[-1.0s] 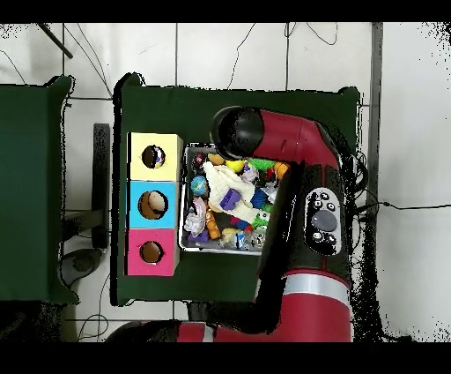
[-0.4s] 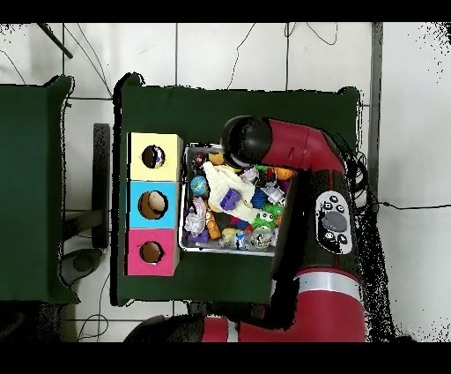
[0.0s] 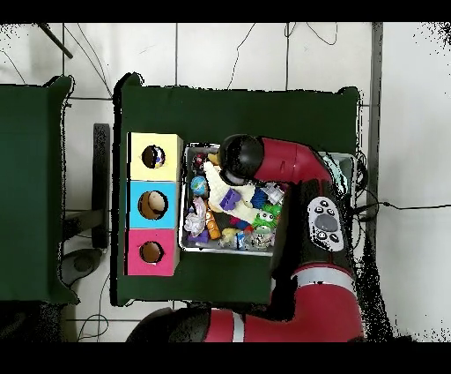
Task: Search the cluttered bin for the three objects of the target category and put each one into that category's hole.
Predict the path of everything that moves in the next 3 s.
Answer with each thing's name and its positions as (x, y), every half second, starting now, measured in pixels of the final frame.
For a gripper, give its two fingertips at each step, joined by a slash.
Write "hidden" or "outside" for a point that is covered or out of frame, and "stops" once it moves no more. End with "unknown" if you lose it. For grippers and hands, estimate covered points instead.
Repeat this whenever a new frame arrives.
gripper: (236, 164)/(249, 170) (233, 173)/(246, 178) (237, 170)/(249, 174) (242, 170)/(254, 174) (243, 176)/(256, 180) (244, 179)/(253, 182) (248, 180)/(248, 180)

